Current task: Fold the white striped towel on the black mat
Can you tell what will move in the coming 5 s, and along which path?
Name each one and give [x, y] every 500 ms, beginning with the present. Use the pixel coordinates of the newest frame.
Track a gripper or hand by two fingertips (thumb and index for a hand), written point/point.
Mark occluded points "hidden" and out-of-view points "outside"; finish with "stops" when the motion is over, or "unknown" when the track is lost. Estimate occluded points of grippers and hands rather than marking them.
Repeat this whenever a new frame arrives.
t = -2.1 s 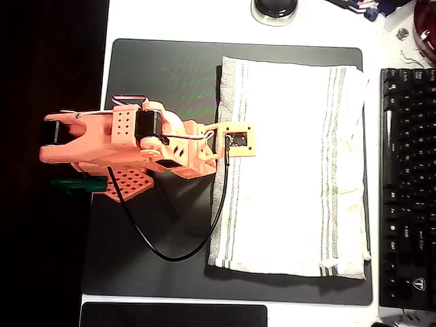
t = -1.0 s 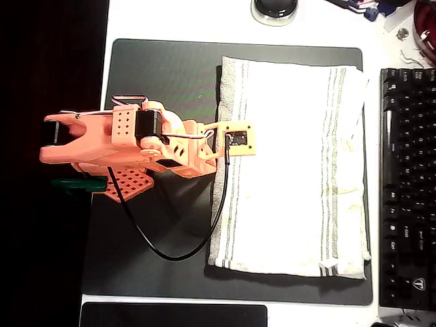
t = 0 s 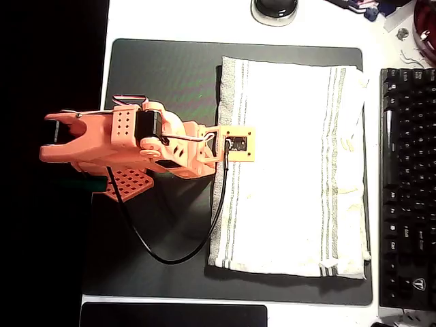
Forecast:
orange robot gripper: [209, 173]/[209, 168] [208, 173]/[208, 168] [215, 157]/[214, 152] [235, 126]/[234, 121] [259, 89]/[259, 81] [277, 71]/[278, 56] [278, 66]/[280, 45] [275, 62]/[278, 41] [277, 65]/[280, 45] [282, 78]/[285, 57] [284, 79]/[286, 59]
human hand: outside outside outside outside [54, 270]/[44, 265] [76, 253]/[68, 246] [86, 242]/[77, 235] [88, 232]/[80, 226] [96, 232]/[89, 228] [114, 248]/[108, 242] [107, 242]/[100, 236]

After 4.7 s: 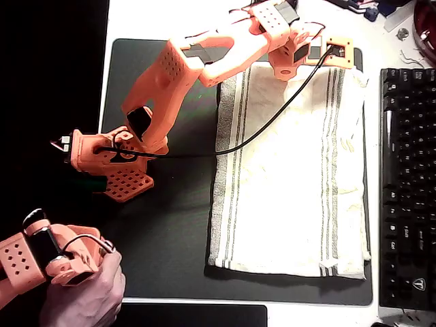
white striped towel: [290, 169] [290, 169] [290, 169] [290, 169] [289, 168] [289, 168] [291, 175] [291, 197] [289, 216] stops
orange robot gripper: [285, 78]/[287, 59] [283, 79]/[285, 60] [281, 76]/[283, 63] [281, 73]/[282, 67] [278, 69]/[279, 64] [288, 67]/[288, 63] [307, 91]/[308, 87] [307, 172]/[308, 167] [285, 246]/[288, 240] [272, 253]/[277, 242] [270, 213]/[276, 198]
human hand: [115, 252]/[108, 245] [102, 236]/[94, 230] [109, 243]/[102, 236] [109, 247]/[103, 242] [91, 246]/[81, 243] [64, 275]/[55, 278] outside outside outside outside outside

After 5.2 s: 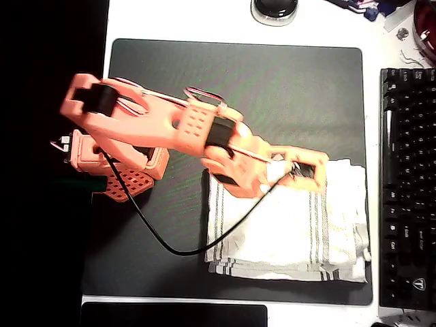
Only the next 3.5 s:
orange robot gripper: [266, 193]/[270, 179] [243, 174]/[243, 165] [234, 171]/[233, 166] [224, 172]/[223, 167] [214, 172]/[214, 168] stops

